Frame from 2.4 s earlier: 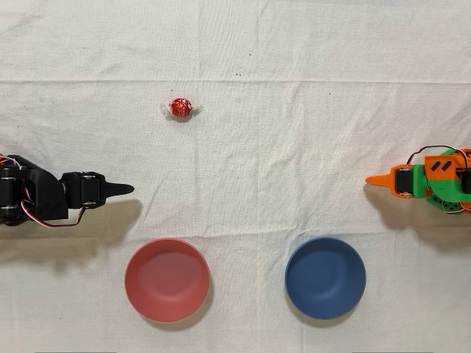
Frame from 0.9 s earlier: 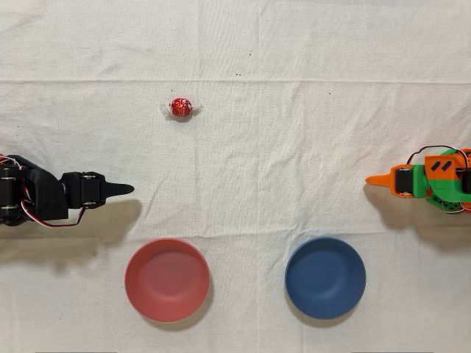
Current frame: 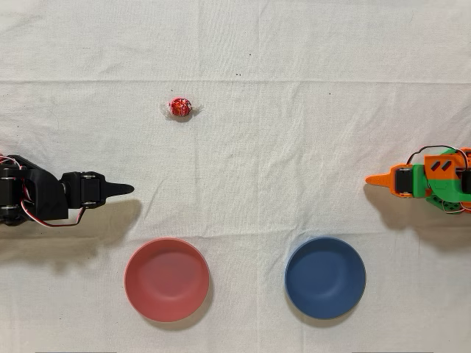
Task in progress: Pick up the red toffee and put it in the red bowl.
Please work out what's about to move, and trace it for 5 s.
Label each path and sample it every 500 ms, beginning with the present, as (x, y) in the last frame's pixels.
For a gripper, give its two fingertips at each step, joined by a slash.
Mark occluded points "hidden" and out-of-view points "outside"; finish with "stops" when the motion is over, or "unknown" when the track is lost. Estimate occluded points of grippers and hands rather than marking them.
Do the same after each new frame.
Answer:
gripper: (131, 189)/(131, 189) (130, 188)/(130, 188) (118, 188)/(118, 188) (119, 168)/(119, 168) (133, 133)/(133, 133) (139, 111)/(139, 111) (156, 102)/(156, 102) (161, 103)/(177, 87) (167, 103)/(190, 79) (173, 107)/(195, 83) (169, 124)/(192, 102)

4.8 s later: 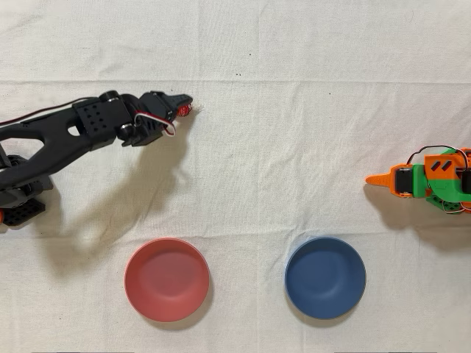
red wrapped toffee: (180, 107) (180, 107) (180, 107) (180, 107) (180, 108) (180, 108) (174, 111) (177, 130) (182, 161) (174, 219) (162, 271)
gripper: (168, 123)/(191, 102) (171, 123)/(193, 102) (173, 118)/(196, 97) (172, 116)/(194, 95) (175, 115)/(187, 103) (175, 113)/(185, 102) (171, 116)/(182, 105) (172, 128)/(184, 117) (178, 163)/(191, 154) (173, 222)/(187, 216) (158, 271)/(172, 268)

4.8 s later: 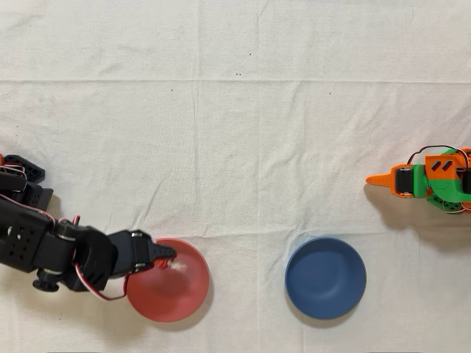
red wrapped toffee: (162, 261) (163, 285) (169, 282) (183, 263) (188, 263) stops
gripper: (159, 258)/(174, 255) (160, 283)/(174, 281) (164, 283)/(178, 281) (159, 285)/(185, 282) (154, 289)/(179, 286) (138, 275)/(138, 275) (130, 214)/(130, 214) (135, 197)/(135, 197) (137, 190)/(137, 190) (136, 189)/(136, 189) (131, 189)/(131, 189)

